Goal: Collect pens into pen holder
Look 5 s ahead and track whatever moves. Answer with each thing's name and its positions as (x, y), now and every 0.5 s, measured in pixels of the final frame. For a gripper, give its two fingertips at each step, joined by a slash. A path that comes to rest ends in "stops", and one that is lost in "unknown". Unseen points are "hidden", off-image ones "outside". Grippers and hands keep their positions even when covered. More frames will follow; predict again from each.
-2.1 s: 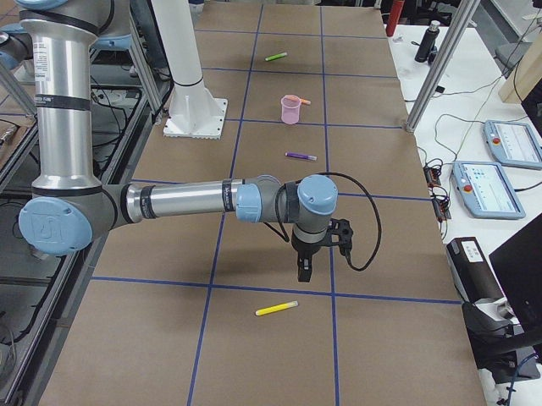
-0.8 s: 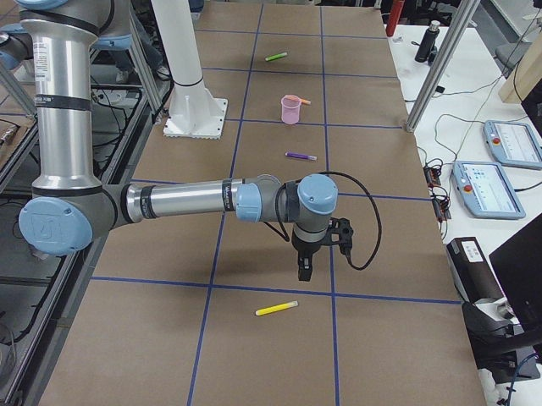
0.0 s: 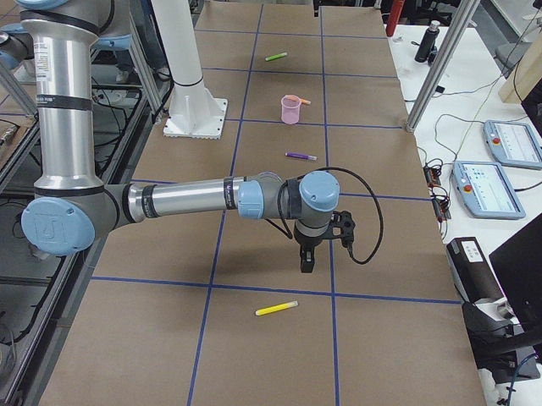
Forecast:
robot's left gripper: (316, 10)/(315, 17) (301, 26)/(304, 33) (285, 40)/(290, 48) (281, 46)/(286, 54) (280, 49)/(284, 58) (280, 52)/(284, 59) stops

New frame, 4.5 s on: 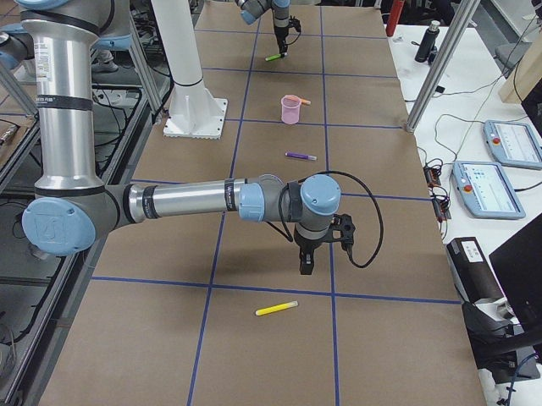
green pen: (276, 57) (282, 51) (288, 45) (299, 40) (313, 37) (320, 39) (321, 43) stops
robot's left gripper: (281, 55)/(282, 58) (281, 55)/(282, 57) (286, 50)/(286, 51) (310, 36)/(311, 36) (325, 31)/(326, 32) (328, 37)/(329, 37) (331, 41)/(331, 42) stops
robot's right gripper: (303, 240)/(304, 269) (305, 239)/(305, 267) (303, 242)/(303, 271) (304, 247)/(305, 276) (302, 260)/(304, 290) (298, 279)/(303, 307) (293, 285)/(299, 311) (290, 290)/(296, 314) (287, 292)/(292, 314) (285, 297)/(289, 314) (285, 303)/(287, 310)

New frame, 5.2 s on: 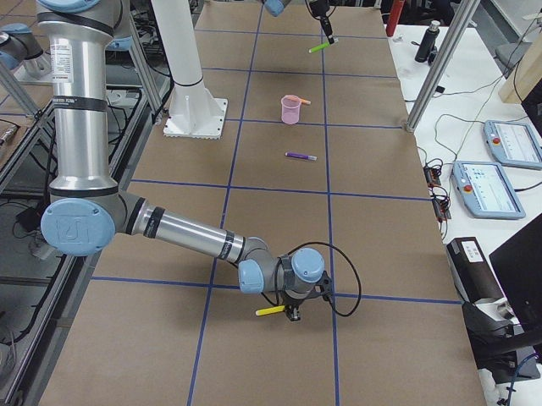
green pen: (323, 46) (323, 46) (323, 48) (322, 54) (316, 66) (310, 79) (305, 90) (302, 96) (298, 102) (293, 108) (291, 110)
yellow pen: (277, 310) (278, 307) (281, 300) (284, 292) (284, 294) (285, 295) (285, 296) (286, 296) (288, 294) (291, 293) (302, 274)
robot's left gripper: (332, 43)/(332, 44) (332, 43)/(332, 44) (332, 43)/(332, 44) (331, 52)/(331, 53) (320, 66)/(320, 68) (313, 80)/(313, 81) (314, 86)/(314, 87) (310, 91)/(310, 92) (306, 93)/(306, 94) (305, 90)/(304, 95) (302, 86)/(300, 93)
robot's right gripper: (285, 304)/(286, 310) (286, 303)/(287, 308) (289, 293)/(290, 297) (293, 286)/(294, 291) (296, 287)/(297, 291) (295, 290)/(296, 295) (294, 291)/(295, 296) (294, 291)/(295, 296) (295, 292)/(296, 297) (299, 288)/(300, 293) (309, 281)/(310, 286)

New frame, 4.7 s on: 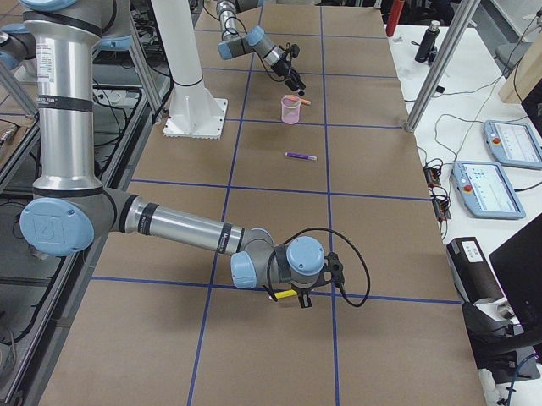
yellow pen: (291, 293) (306, 266) (321, 240) (335, 213) (347, 189) (348, 174) (349, 159) (345, 144) (339, 130) (337, 123) (336, 121)
robot's left gripper: (305, 89)/(304, 95) (302, 85)/(300, 93) (302, 85)/(300, 92) (308, 81)/(305, 89) (311, 76)/(307, 86) (309, 83)/(305, 93) (309, 87)/(305, 97) (306, 92)/(302, 101) (304, 96)/(300, 104) stops
robot's right gripper: (301, 287)/(302, 292) (313, 275)/(314, 280) (329, 235)/(331, 240) (344, 203)/(347, 207) (355, 181)/(358, 185) (358, 163)/(361, 167) (356, 148)/(358, 152) (352, 130)/(354, 134) (345, 121)/(347, 125) (341, 116)/(343, 120) (341, 113)/(343, 117)

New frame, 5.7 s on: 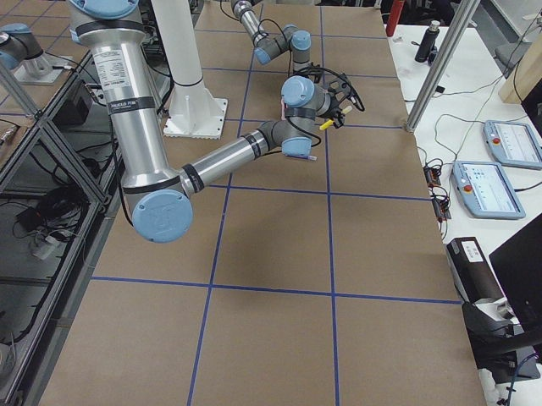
yellow pen: (335, 118) (334, 107) (324, 94) (311, 84) (305, 84) (300, 87) (295, 95) (293, 101) (291, 108) hidden hidden
orange pen: hidden hidden hidden (320, 60) (321, 59) (322, 58) (323, 57) (327, 49) (331, 42) (325, 49) hidden
robot's left gripper: (301, 102)/(300, 104) (304, 94)/(304, 96) (318, 73)/(317, 75) (325, 61)/(325, 62) (325, 60)/(325, 61) (325, 60)/(325, 62) (325, 60)/(325, 61) (328, 55)/(328, 56) (335, 43)/(334, 44) (332, 46)/(332, 48) (319, 60)/(319, 61)
robot's right gripper: (341, 112)/(343, 116) (339, 103)/(341, 107) (332, 84)/(334, 88) (314, 76)/(315, 79) (308, 75)/(309, 78) (302, 83)/(304, 85) (296, 88)/(298, 91) (293, 81)/(300, 93) (303, 91)/(309, 107) (312, 118)/(312, 135) (314, 135)/(312, 152)

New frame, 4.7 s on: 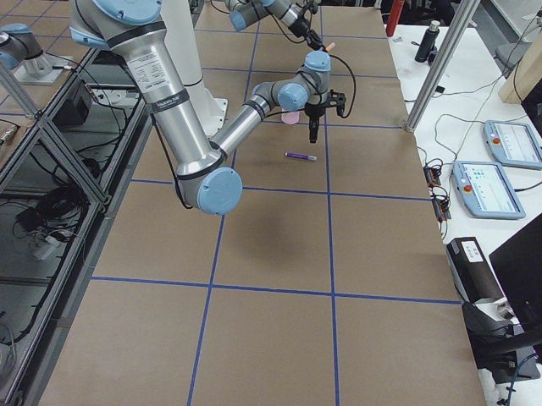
orange pen: (323, 52) hidden hidden hidden hidden (301, 92) (298, 97) (295, 103) stops
robot's left gripper: (327, 51)/(327, 53) (318, 62)/(318, 64) (315, 79)/(314, 80) (315, 82)/(314, 83) (310, 86)/(309, 87) (303, 91)/(302, 92) (302, 91)/(301, 92) (302, 89)/(300, 92) (302, 78)/(295, 84) (308, 70)/(300, 76) (309, 68)/(302, 75)
robot's right gripper: (314, 125)/(313, 142) (314, 136)/(312, 152) (313, 136)/(311, 152) (313, 136)/(311, 153) (313, 139)/(311, 155) (310, 144)/(307, 160) (308, 145)/(306, 161) (308, 146)/(306, 161) (311, 144)/(310, 159) (308, 145)/(307, 160) (307, 149)/(307, 162)

